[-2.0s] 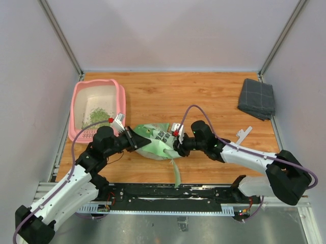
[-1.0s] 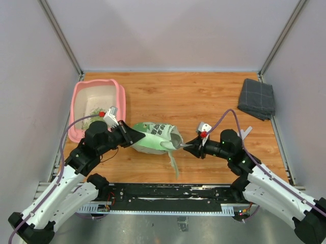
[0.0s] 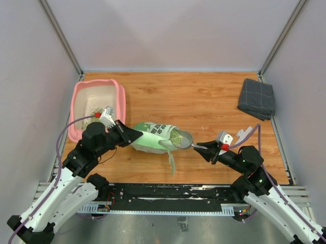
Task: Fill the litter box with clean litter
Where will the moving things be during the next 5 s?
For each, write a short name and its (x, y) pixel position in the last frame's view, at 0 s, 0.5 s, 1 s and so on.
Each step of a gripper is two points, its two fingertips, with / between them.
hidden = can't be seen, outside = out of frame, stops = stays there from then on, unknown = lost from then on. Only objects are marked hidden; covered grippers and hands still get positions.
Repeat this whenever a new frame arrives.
metal scoop: (184, 140) (186, 138) (188, 139) (189, 140) (190, 140) (188, 139) (188, 141) (188, 143) (188, 143) stops
robot's left gripper: (142, 132)/(142, 132) (141, 127)/(141, 127) (141, 127)/(141, 127) (141, 127)/(141, 127) (141, 127)/(141, 127) (140, 128)/(140, 128) (138, 127)/(140, 126) (140, 113)/(142, 114) (180, 142)/(181, 144) (187, 148)/(187, 152) (188, 155)/(188, 155)
robot's right gripper: (194, 147)/(196, 144) (197, 146)/(199, 143) (199, 147)/(201, 144) (201, 148)/(203, 145) (202, 147)/(204, 144) (200, 144)/(202, 141) (199, 144)/(202, 141) (198, 145)/(200, 142) (198, 145)/(200, 142) stops

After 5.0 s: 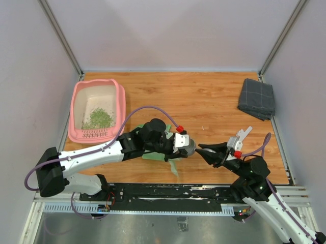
metal scoop: (187, 146) (187, 146) (186, 146) (186, 146) (185, 145) (185, 145) (186, 145) (188, 146) (191, 147) (193, 147) (195, 146)
robot's left gripper: (188, 156)/(188, 156) (186, 155)/(186, 155) (184, 153)/(184, 153) (184, 153)/(184, 153) (184, 153)/(184, 153) (183, 152)/(183, 152) (183, 147)/(183, 152) (173, 130)/(178, 145) (164, 122)/(172, 136) (161, 121)/(171, 135) (160, 120)/(170, 134)
robot's right gripper: (196, 147)/(198, 144) (203, 151)/(211, 139) (210, 146)/(217, 130) (201, 149)/(205, 137) (195, 151)/(198, 140) (193, 149)/(194, 146) (194, 151)/(195, 147) (199, 152)/(200, 149) (204, 153)/(205, 150) (208, 155)/(208, 151) (211, 155)/(212, 151)

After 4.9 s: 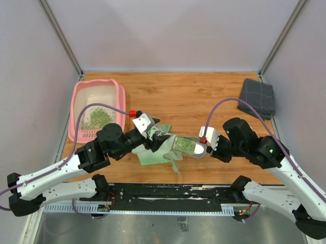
metal scoop: (196, 147) (186, 137) (177, 127) (155, 120) (124, 116) (105, 113) (106, 113) (108, 111) (114, 109) (139, 112) (182, 120)
robot's left gripper: (160, 120)/(170, 134) (157, 119)/(167, 132) (135, 109)/(150, 124) (114, 104)/(128, 113) (88, 104)/(94, 113) (72, 106)/(73, 116) (73, 107)/(74, 116) (73, 106)/(75, 114) (72, 106)/(81, 110) (85, 112)/(98, 111) (113, 108)/(131, 108)
robot's right gripper: (211, 155)/(212, 151) (210, 154)/(211, 151) (196, 140)/(197, 136) (170, 124)/(171, 121) (135, 110)/(136, 107) (124, 111)/(123, 108) (117, 109)/(115, 107) (110, 102)/(108, 101) (120, 102)/(118, 100) (159, 121)/(160, 117) (200, 135)/(202, 131)

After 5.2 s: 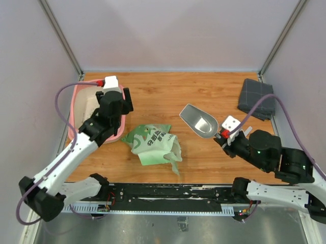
pink litter box: (97, 111) (97, 111) (97, 111) (97, 111) (97, 111) (97, 111) (97, 111) (115, 105) (134, 98) stops
metal scoop: (203, 124) (202, 130) (201, 135) (202, 136) (203, 136) (203, 136) (204, 136) (206, 136) (206, 138) (198, 143) (185, 140)
robot's left gripper: (111, 100)/(128, 98) (115, 102)/(128, 101) (141, 103)/(147, 105) (117, 91)/(132, 91) (124, 101)/(134, 101) (121, 94)/(136, 94) (117, 99)/(128, 98) (142, 104)/(150, 105) (141, 91)/(150, 94) (157, 109)/(162, 119) (165, 124)/(167, 131)
robot's right gripper: (214, 137)/(216, 134) (214, 147)/(216, 144) (213, 148)/(215, 144) (213, 148)/(215, 144) (214, 148)/(216, 144) (215, 147)/(217, 144) (216, 147)/(218, 144) (218, 147)/(220, 143) (218, 151)/(220, 147) (212, 153)/(214, 149) (199, 149)/(200, 145)

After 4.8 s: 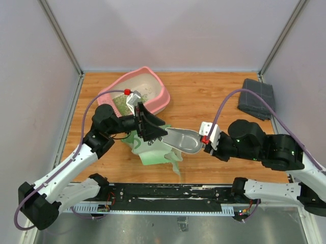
metal scoop: (187, 141) (181, 138) (181, 138) (181, 138) (182, 139) (191, 149) (190, 152) (185, 144) (182, 146) stops
robot's left gripper: (165, 123)/(167, 131) (167, 132)/(168, 135) (169, 136)/(169, 136) (170, 135)/(170, 135) (170, 134)/(170, 134) (158, 120)/(163, 123) (158, 140)/(164, 148) (152, 143)/(159, 152) (151, 145)/(157, 155) (156, 140)/(162, 155) (157, 142)/(161, 159)
robot's right gripper: (204, 149)/(205, 145) (196, 146)/(197, 141) (204, 147)/(207, 140) (198, 144)/(200, 137) (197, 142)/(198, 138) (206, 154)/(206, 150) (205, 155)/(206, 151) (201, 147)/(202, 143) (196, 150)/(196, 146) (187, 147)/(188, 143) (182, 143)/(183, 139)

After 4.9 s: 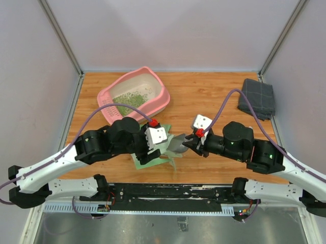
green litter bag: (152, 146) (154, 147) (156, 150) (158, 153) (161, 156) (163, 157) (163, 157) (163, 157) stops
metal scoop: (180, 143) (183, 148) (184, 151) (185, 152) (183, 154) hidden hidden hidden hidden hidden hidden
robot's left gripper: (156, 140)/(160, 156) (151, 149)/(154, 162) (154, 156)/(154, 156) (165, 158)/(165, 158) (159, 159)/(159, 159) (155, 157)/(155, 157) (157, 158)/(157, 158) (155, 158)/(155, 158) (154, 158)/(154, 158) (156, 159)/(156, 159) (155, 144)/(160, 156)
robot's right gripper: (183, 142)/(184, 138) (186, 150)/(187, 146) (183, 151)/(184, 147) (196, 154)/(196, 150) (182, 157)/(183, 153) (188, 155)/(188, 150) (198, 157)/(198, 152) (195, 157)/(194, 151) (192, 154)/(192, 151) (179, 159)/(179, 156) (179, 158)/(180, 155)

